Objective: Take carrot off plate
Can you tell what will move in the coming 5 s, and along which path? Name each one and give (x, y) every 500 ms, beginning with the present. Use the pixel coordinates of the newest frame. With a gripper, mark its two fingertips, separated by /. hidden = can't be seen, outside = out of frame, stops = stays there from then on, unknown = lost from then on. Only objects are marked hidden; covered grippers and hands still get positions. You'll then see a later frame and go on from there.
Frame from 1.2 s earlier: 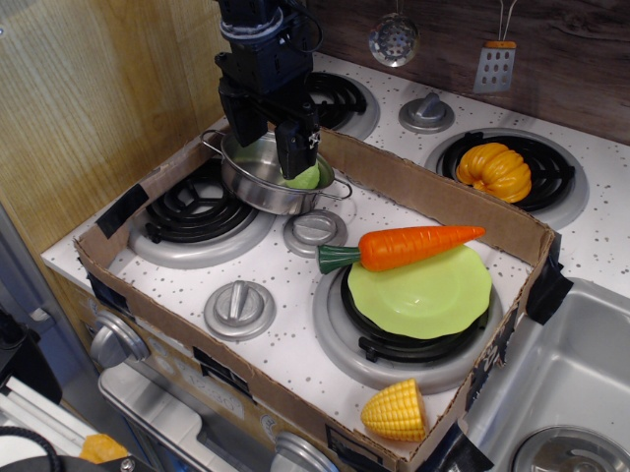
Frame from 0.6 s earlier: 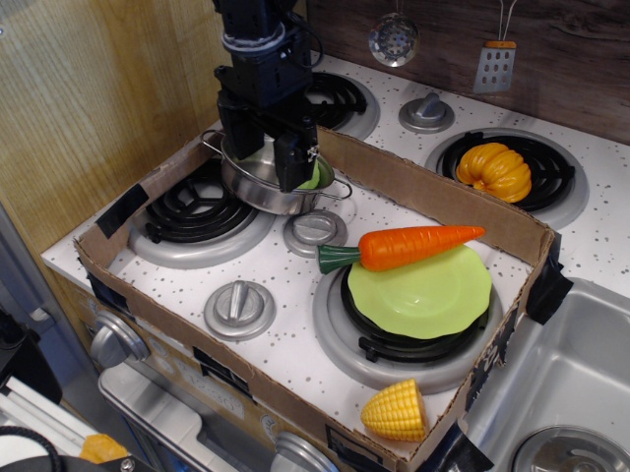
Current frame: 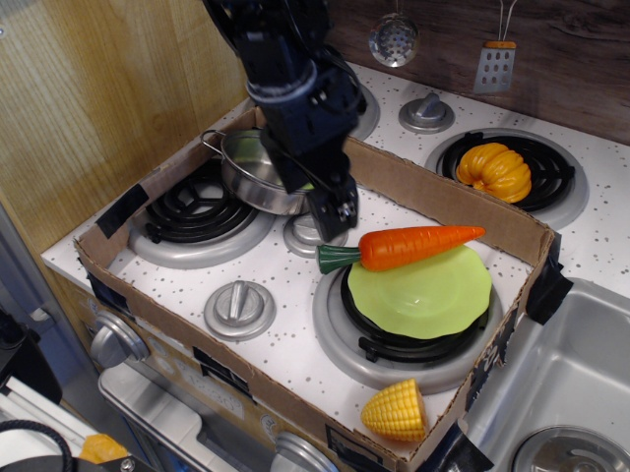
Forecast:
orange toy carrot: (399, 248) (399, 248) (399, 248) (399, 248) (400, 247) (403, 244) (389, 231) (346, 237) (306, 259) (296, 276) (291, 294)
black robot gripper: (294, 190)/(332, 237) (320, 202)/(349, 251) (345, 214)/(366, 264) (354, 228)/(380, 276) (363, 244)/(386, 285) (367, 257)/(380, 283) (355, 246)/(372, 272) (312, 263)/(344, 282) (268, 291)/(316, 304) (252, 292)/(305, 311) (239, 285)/(301, 312)

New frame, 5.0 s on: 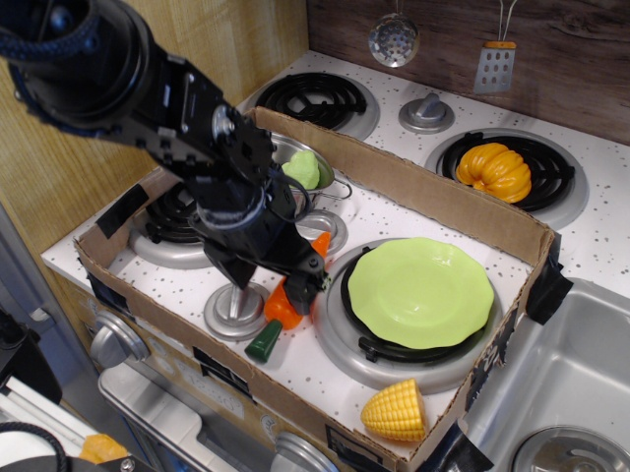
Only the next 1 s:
black robot gripper: (239, 285)/(301, 312) (240, 252)/(303, 282) (266, 206)/(324, 234)

